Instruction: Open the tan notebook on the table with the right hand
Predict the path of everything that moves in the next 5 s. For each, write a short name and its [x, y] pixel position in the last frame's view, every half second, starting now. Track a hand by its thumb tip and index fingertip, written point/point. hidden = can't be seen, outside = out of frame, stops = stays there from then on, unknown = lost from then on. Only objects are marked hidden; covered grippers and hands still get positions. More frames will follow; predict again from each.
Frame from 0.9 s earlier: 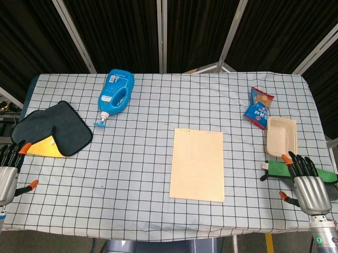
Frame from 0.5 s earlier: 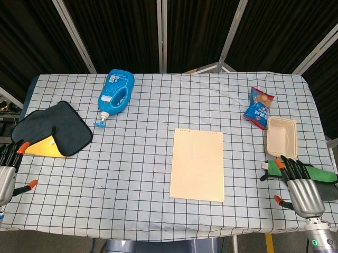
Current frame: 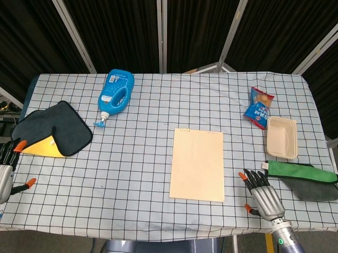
tan notebook: [197, 165] [197, 165] [197, 165] [197, 163] [196, 160] [190, 154] [189, 155] [208, 171] [230, 181] [247, 173] [253, 157]
beige food tray: [282, 138] [282, 138] [282, 138] [282, 138] [282, 138] [282, 138] [282, 138] [282, 138] [282, 138] [284, 132] [288, 124]
left robot hand: [35, 179]/[26, 141] [35, 178]/[25, 140] [35, 178]/[24, 140] [35, 178]/[24, 140] [31, 177]/[18, 139] [26, 175]/[10, 137] [23, 174]/[5, 136] [25, 175]/[8, 137] [25, 175]/[9, 136] [22, 172]/[4, 133] [20, 169]/[1, 131]
right robot hand: [246, 205]/[239, 173] [234, 204]/[228, 172] [226, 204]/[221, 173] [222, 199]/[217, 172] [222, 194]/[217, 169] [217, 184]/[212, 163] [215, 171]/[210, 161] [236, 169]/[233, 164] [265, 167]/[261, 162] [284, 138]/[281, 133] [282, 105]/[281, 100]

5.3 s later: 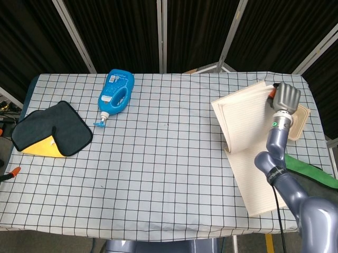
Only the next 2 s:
tan notebook: [252, 148] [232, 157] [237, 158] [241, 159] [241, 159]
left robot hand: [20, 168]/[2, 130] [22, 169]/[5, 131] [24, 169]/[7, 132] [25, 170]/[9, 133] [27, 173]/[13, 135]
right robot hand: [274, 90]/[274, 85] [254, 89]/[254, 84] [261, 90]/[265, 76] [264, 96]/[275, 73] [272, 127]/[286, 96]

